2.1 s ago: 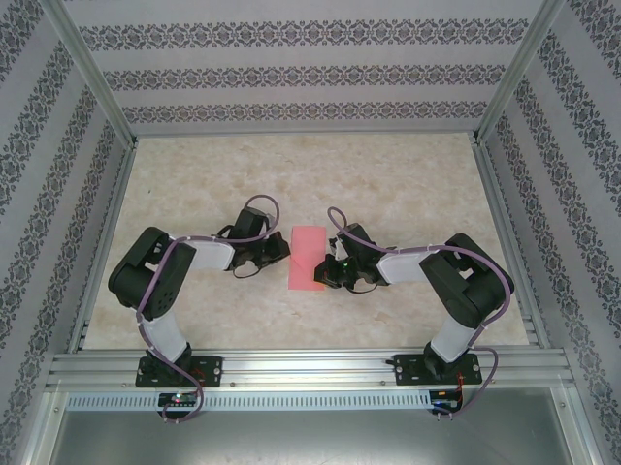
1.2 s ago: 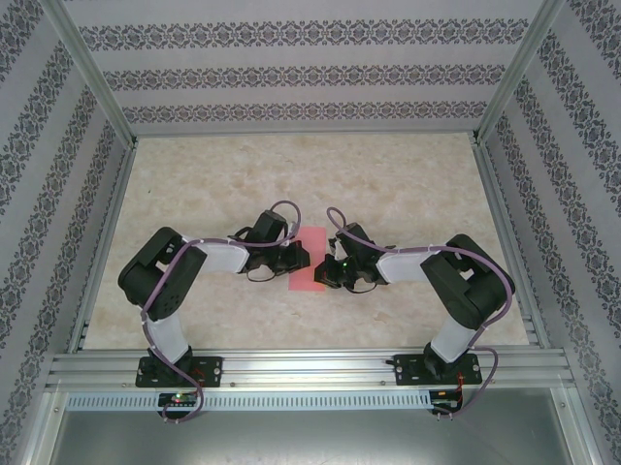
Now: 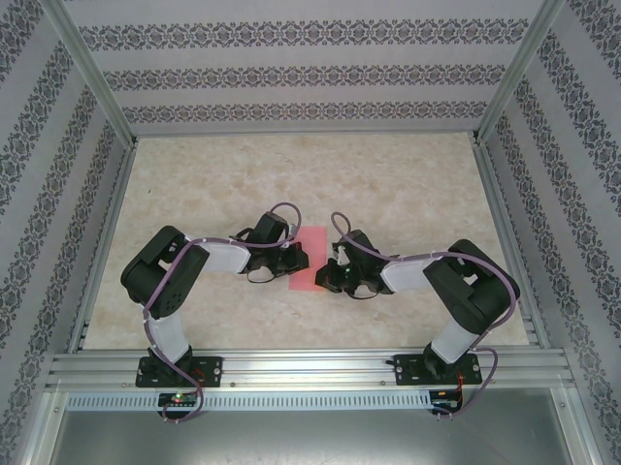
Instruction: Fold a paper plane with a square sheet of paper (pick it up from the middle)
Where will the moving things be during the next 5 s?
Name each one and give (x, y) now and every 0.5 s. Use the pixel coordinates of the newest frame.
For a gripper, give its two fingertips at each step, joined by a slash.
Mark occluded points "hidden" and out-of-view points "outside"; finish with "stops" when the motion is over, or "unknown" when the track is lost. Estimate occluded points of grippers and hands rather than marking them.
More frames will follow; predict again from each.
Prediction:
pink paper sheet: (308, 258) (308, 258) (308, 258) (308, 258) (307, 257) (307, 256) (306, 257) (305, 257) (329, 235) (352, 239) (351, 262)
robot's left gripper: (307, 266)/(308, 266) (307, 266)/(308, 266) (305, 251)/(309, 250) (301, 260)/(304, 259) (301, 264)/(303, 264) (300, 264)/(302, 264) (298, 263)/(300, 262) (296, 262)/(299, 261) (287, 243)/(293, 241) (239, 239)/(251, 234) (213, 244)/(226, 237)
robot's right gripper: (315, 284)/(315, 285) (327, 292)/(328, 293) (324, 257)/(332, 262) (317, 258)/(326, 263) (315, 258)/(324, 263) (313, 256)/(321, 261) (311, 258)/(319, 262) (309, 260)/(313, 262) (322, 246)/(322, 246) (393, 241)/(393, 241) (341, 264)/(342, 264)

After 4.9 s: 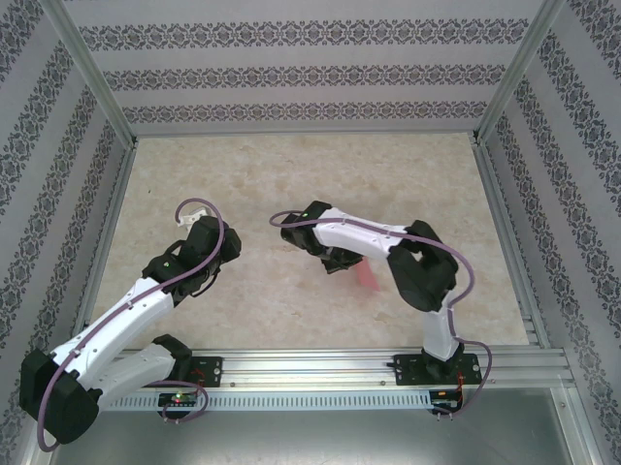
pink paper sheet: (359, 262) (328, 265) (310, 266) stops
robot's left gripper: (219, 244)/(232, 238) (210, 245)/(223, 238) (224, 249)/(239, 242) (254, 261)/(269, 256) (263, 264)/(276, 259) (279, 263)/(290, 258) (301, 253)/(309, 248) (300, 255)/(307, 252) (295, 256)/(303, 253) stops
robot's right gripper: (357, 260)/(357, 260) (310, 271)/(317, 269) (293, 251)/(309, 251) (344, 269)/(363, 275) (343, 275)/(360, 282) (338, 271)/(352, 279) (334, 265)/(347, 273) (324, 268)/(338, 275) (320, 271)/(333, 278) (318, 272)/(330, 279) (311, 265)/(322, 272)

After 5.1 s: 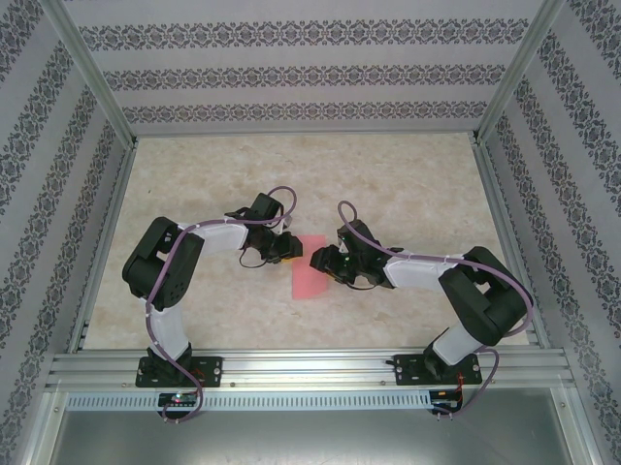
robot's left gripper: (293, 259)/(300, 256) (288, 260)/(297, 257) (278, 263)/(295, 265) (294, 290)/(311, 306) (300, 283)/(313, 298) (304, 284)/(306, 287) (302, 284)/(303, 284) (302, 285)/(303, 285) (300, 284)/(300, 284) (297, 277)/(298, 277) (294, 277)/(295, 277)
robot's right gripper: (311, 265)/(321, 271) (318, 265)/(320, 267) (320, 266)/(320, 266) (317, 264)/(317, 264) (317, 264)/(317, 264) (318, 266)/(319, 267) (329, 256)/(337, 264) (318, 237)/(319, 238) (314, 248)/(315, 249) stops

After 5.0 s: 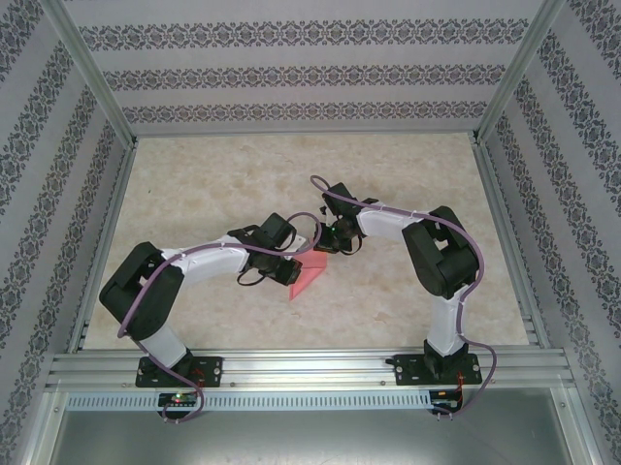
robot's right gripper: (316, 250)/(317, 250) (316, 250)/(317, 250) (316, 250)/(317, 250) (316, 250)/(316, 251) (316, 250)/(319, 250) (322, 248)/(324, 249) (308, 267)/(309, 268) (309, 273)/(310, 274) (313, 266)/(314, 267) (318, 265)/(320, 266) (314, 260)/(315, 261)

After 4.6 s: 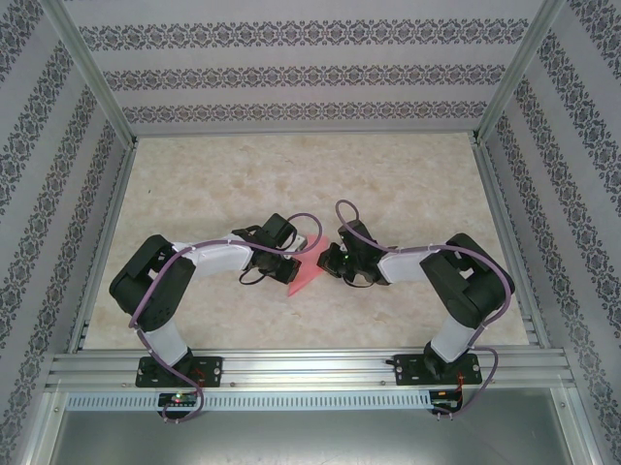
robot's right gripper: (318, 264)/(319, 265) (308, 263)/(309, 263) (299, 273)/(300, 273) (299, 276)/(299, 276) (297, 282)/(298, 283) (293, 284)/(294, 284) (289, 286)/(290, 287) (289, 290)/(289, 290) stops

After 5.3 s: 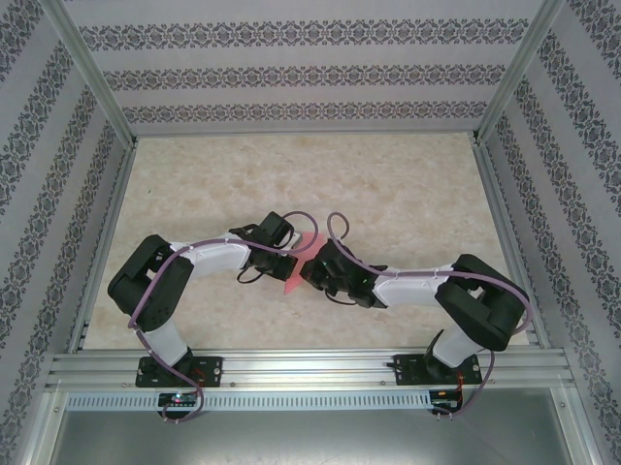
robot's left gripper: (288, 272)/(288, 272) (288, 272)/(288, 272) (276, 268)/(284, 271) (289, 273)/(293, 273) (294, 288)/(297, 287) (291, 289)/(293, 289) (283, 289)/(285, 288) (278, 278)/(282, 276) (285, 281)/(288, 279) stops
robot's right gripper: (301, 273)/(302, 273) (301, 267)/(302, 267) (301, 269)/(301, 269) (300, 269)/(301, 269) (299, 268)/(299, 268) (298, 268)/(299, 268) (298, 268)/(299, 268) (297, 267)/(298, 268) (296, 267)/(297, 267) (292, 258)/(293, 259) (290, 274)/(290, 274)

